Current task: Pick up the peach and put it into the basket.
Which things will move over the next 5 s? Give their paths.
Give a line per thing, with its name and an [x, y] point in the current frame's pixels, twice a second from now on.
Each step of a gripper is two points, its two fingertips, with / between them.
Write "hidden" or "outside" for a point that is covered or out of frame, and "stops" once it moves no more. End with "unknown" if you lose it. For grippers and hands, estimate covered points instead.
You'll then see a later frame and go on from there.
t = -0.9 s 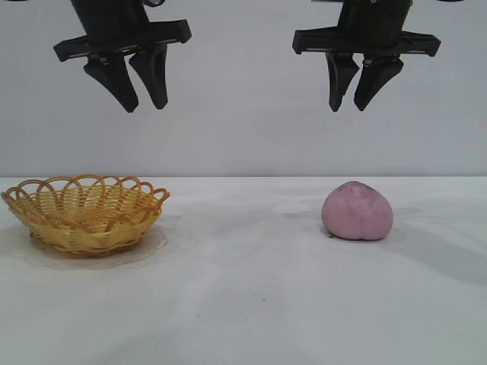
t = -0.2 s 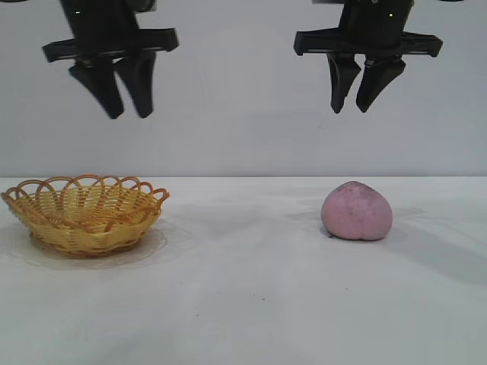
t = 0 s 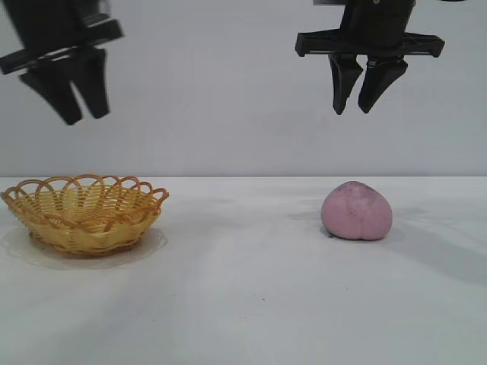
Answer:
yellow wicker basket: [86, 215] [108, 210] [131, 205] [206, 220] [211, 226] stops
robot's left gripper: [91, 128]/[112, 125] [41, 190]/[59, 188] [74, 210]/[74, 210] [147, 234]/[147, 234] [137, 246]/[155, 234] [108, 221]/[138, 198] outside outside outside stops
robot's right gripper: [337, 119]/[351, 119] [337, 119]/[352, 119] [338, 120]/[353, 119] [341, 121]/[356, 120] [342, 121]/[357, 120] [342, 121]/[357, 120] [342, 121]/[356, 120] [344, 122]/[359, 122] [347, 139]/[362, 138] [356, 147]/[371, 145] [359, 201]/[375, 200]

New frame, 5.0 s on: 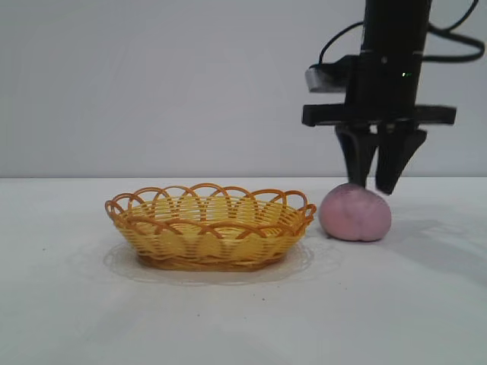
pink peach: [355, 213] [340, 198] [234, 148] [214, 210] [231, 212] stops
robot's right gripper: [359, 201]/[375, 200] [337, 204]/[337, 204] [245, 86]/[245, 86] [199, 207]/[199, 207] [184, 173]/[221, 182] [354, 109]/[390, 110] outside outside stops

